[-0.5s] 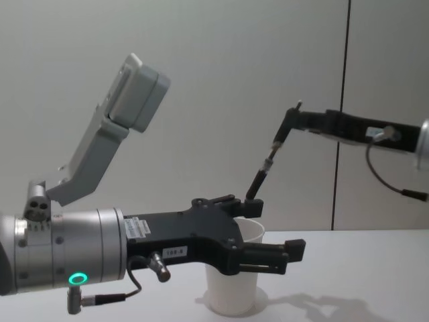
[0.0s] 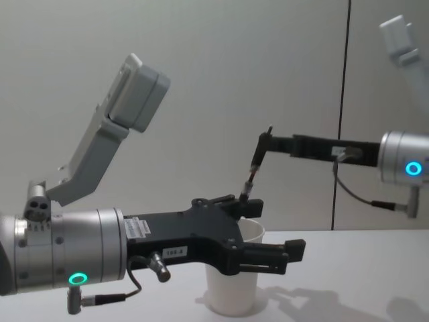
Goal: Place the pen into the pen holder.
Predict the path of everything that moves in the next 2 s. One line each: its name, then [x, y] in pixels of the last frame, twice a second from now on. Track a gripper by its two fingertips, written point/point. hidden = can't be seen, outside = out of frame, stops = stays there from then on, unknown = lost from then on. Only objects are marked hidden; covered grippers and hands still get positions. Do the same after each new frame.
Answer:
black pen: [253, 176] [243, 215] hidden hidden hidden
right gripper: [261, 143]/[264, 140] [241, 169]/[245, 168] [227, 176]/[235, 175] [223, 176]/[237, 175] [221, 176]/[237, 175]

